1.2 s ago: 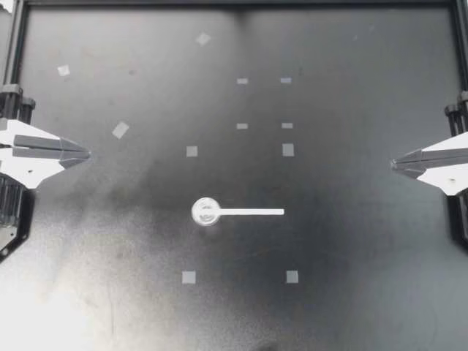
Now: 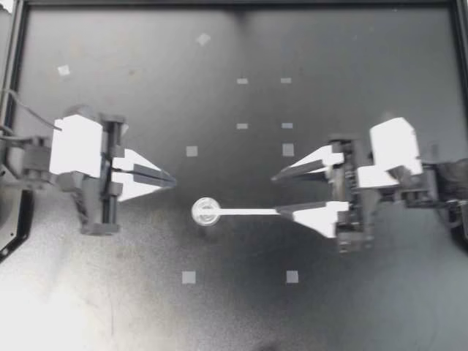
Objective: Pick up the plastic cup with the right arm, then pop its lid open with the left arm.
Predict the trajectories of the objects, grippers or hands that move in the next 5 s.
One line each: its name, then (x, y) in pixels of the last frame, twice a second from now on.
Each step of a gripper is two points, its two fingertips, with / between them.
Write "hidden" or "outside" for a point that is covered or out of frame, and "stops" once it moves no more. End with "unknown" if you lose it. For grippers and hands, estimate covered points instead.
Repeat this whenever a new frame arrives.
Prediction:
clear plastic cup: (207, 213) (207, 213) (207, 213) (207, 213) (207, 216) (206, 219) (206, 219) (205, 217) (205, 216) (221, 205) (235, 190)
clear plastic lid: (206, 211) (206, 211) (206, 211) (206, 211) (201, 216) (197, 219) (197, 219) (197, 217) (197, 215) (214, 204) (232, 189)
robot's left gripper: (164, 178)/(164, 178) (184, 196)/(184, 196) (190, 208)/(190, 208) (192, 209)/(192, 209) (190, 211)/(190, 211) (190, 211)/(190, 211) (189, 211)/(189, 211) (189, 211)/(189, 211) (185, 203)/(185, 204) (162, 167)/(166, 202) (188, 182)/(181, 176)
robot's right gripper: (283, 214)/(281, 169) (241, 230)/(246, 191) (226, 236)/(233, 198) (215, 236)/(222, 199) (211, 234)/(218, 197) (211, 237)/(217, 199) (209, 238)/(214, 201) (210, 229)/(213, 207) (211, 227)/(213, 209) (221, 218)/(220, 198) (246, 205)/(243, 184)

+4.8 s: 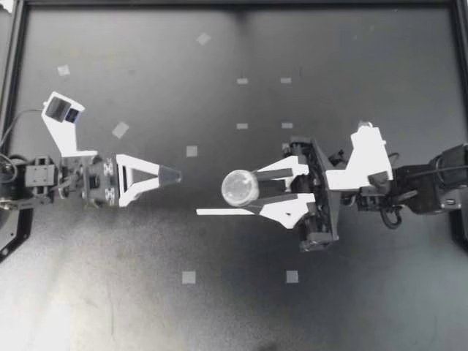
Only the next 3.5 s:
clear plastic cup: (241, 189) (225, 192) (226, 199) (230, 200) (234, 194) stops
clear plastic lid: (238, 188) (222, 191) (224, 198) (198, 346) hidden hidden hidden hidden
robot's left gripper: (171, 173)/(168, 177) (205, 190)/(199, 185) (201, 187)/(193, 183) (195, 175)/(184, 190) (184, 165)/(181, 217) stops
robot's right gripper: (249, 203)/(246, 182) (232, 206)/(230, 185) (227, 212)/(226, 193) (233, 214)/(232, 196) (238, 203)/(236, 183) (237, 207)/(235, 187) stops

